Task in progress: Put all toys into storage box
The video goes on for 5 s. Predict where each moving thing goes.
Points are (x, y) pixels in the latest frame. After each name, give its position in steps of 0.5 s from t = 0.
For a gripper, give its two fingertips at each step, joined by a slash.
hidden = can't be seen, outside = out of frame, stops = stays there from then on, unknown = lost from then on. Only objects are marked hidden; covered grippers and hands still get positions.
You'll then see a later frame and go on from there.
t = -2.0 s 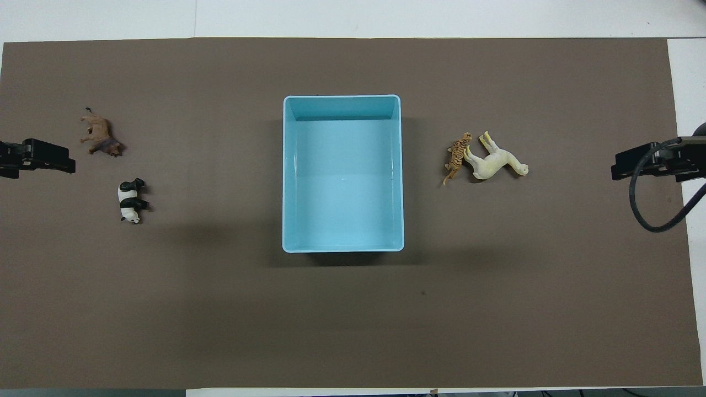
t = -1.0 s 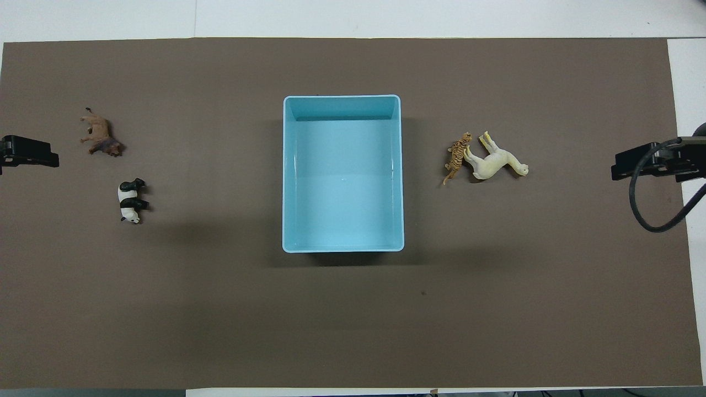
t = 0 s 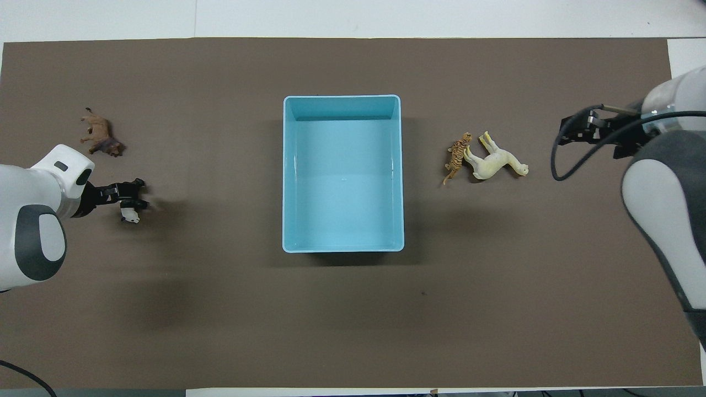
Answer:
black and white toy panda: (131, 201) (131, 201) (130, 198) (144, 168) (210, 154) (290, 163) (319, 178) (317, 192) stops
cream toy llama: (493, 160) (493, 160) (493, 160) (493, 160) (493, 160) (493, 162) (499, 150) (485, 134) (394, 141) (339, 153) (344, 156)
robot's left gripper: (131, 192)/(92, 201) (148, 194)/(111, 203) (141, 193)/(120, 198) (140, 164)/(120, 174) (223, 141)/(205, 156) (296, 145)/(279, 163) (323, 148)/(295, 174) (184, 115)/(148, 145) (65, 130)/(21, 145) (102, 134)/(63, 145) (108, 133)/(73, 145)
robot's right gripper: (616, 152)/(564, 139) (538, 160)/(503, 132) (528, 172)/(499, 142) (514, 167)/(487, 137) (505, 175)/(480, 147) (498, 172)/(484, 161) (506, 160)/(491, 150) (512, 133)/(493, 124) (384, 147)/(363, 141) (355, 155)/(334, 148) (390, 160)/(347, 148)

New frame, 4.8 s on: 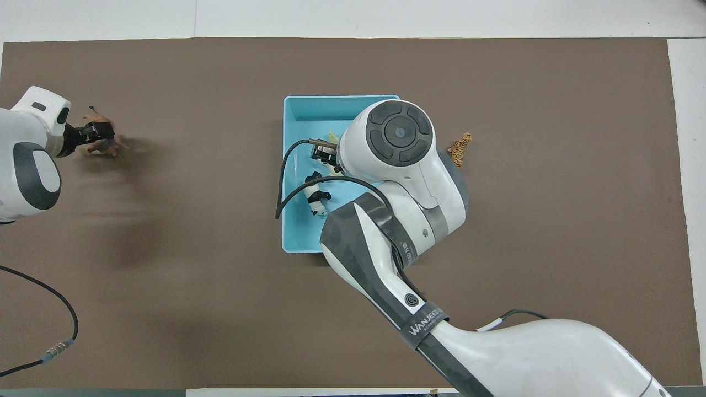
brown toy lion: (101, 136) (117, 122) (172, 114) (281, 124) (318, 138) (329, 130) stops
orange spotted toy leopard: (456, 158) (456, 158) (456, 158) (456, 158) (452, 159) (443, 164) (395, 143) (339, 151) (327, 152) stops
robot's left gripper: (106, 133)/(69, 145) (107, 135)/(81, 145) (183, 96)/(161, 116) (303, 116)/(281, 141) (310, 117)/(279, 150) (163, 109)/(120, 139) (73, 168)/(16, 183) (68, 187)/(9, 198) (55, 191)/outside (69, 192)/(12, 197) (67, 192)/(10, 197)
robot's right gripper: (366, 169)/(328, 158) (469, 132)/(424, 120) (496, 152)/(455, 137) (481, 157)/(445, 143) (473, 156)/(438, 143) (449, 156)/(439, 153) (416, 131)/(404, 126) (327, 152)/(315, 147) (366, 157)/(323, 139) (492, 117)/(438, 109) (646, 144)/(587, 147)

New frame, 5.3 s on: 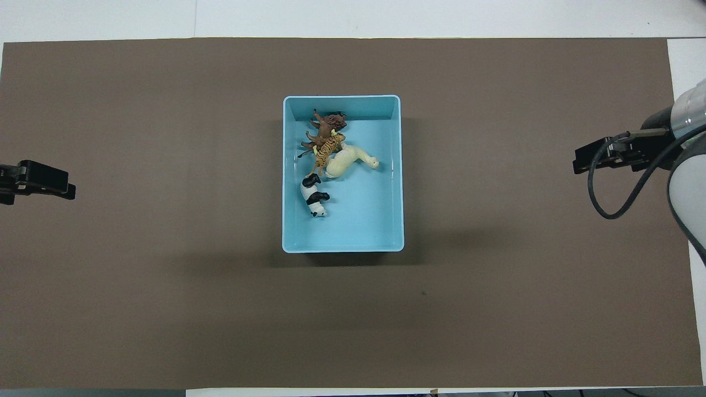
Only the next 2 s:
robot's right gripper: (632, 165)/(578, 167) (642, 168)/(588, 168) (657, 168)/(601, 169) (656, 177)/(600, 179) (658, 176)/(601, 178)

